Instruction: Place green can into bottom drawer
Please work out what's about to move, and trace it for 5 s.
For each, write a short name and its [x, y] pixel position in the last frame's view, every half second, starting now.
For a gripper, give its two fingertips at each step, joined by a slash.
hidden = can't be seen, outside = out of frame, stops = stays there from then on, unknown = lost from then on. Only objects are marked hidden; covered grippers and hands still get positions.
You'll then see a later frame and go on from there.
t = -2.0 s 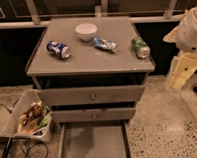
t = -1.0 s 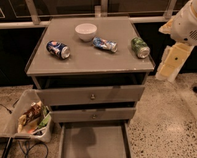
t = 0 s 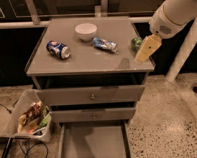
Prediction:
robot gripper: [137, 62]/[141, 54] [137, 59]/[140, 51] [137, 55]/[141, 47] [135, 54]/[140, 45] [133, 54]/[138, 45] [129, 54]/[136, 44] [127, 54]/[136, 44] [129, 51]/[135, 44] [131, 49]/[136, 45] stops

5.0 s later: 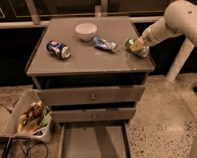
green can: [137, 48] [140, 46] [144, 44] [150, 53] [150, 69] [146, 75] [142, 82] [125, 100] [109, 117] [106, 121] [110, 117]
robot gripper: [131, 48]/[135, 44] [133, 47]/[138, 41] [138, 46]/[142, 38] [143, 55]/[148, 45] [145, 70]/[150, 60] [141, 77]/[146, 67] [137, 84]/[143, 74] [121, 102]/[126, 91] [105, 121]/[109, 108] [102, 125]/[106, 113] [105, 120]/[109, 110]

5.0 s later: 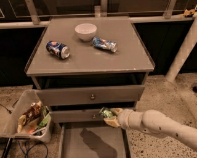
green can: [110, 117] [108, 117] [106, 121] [104, 126] [102, 131] [103, 134] [103, 135] [102, 136] [100, 138] [100, 139] [100, 140]
robot gripper: [105, 120]/[109, 110] [103, 121]/[107, 110] [101, 124]/[106, 114] [100, 129]/[104, 120] [98, 135]/[102, 126] [99, 138]/[103, 129] [100, 139]/[104, 130] [99, 140]/[102, 131] [97, 142]/[101, 133] [97, 143]/[101, 135] [97, 144]/[101, 135]

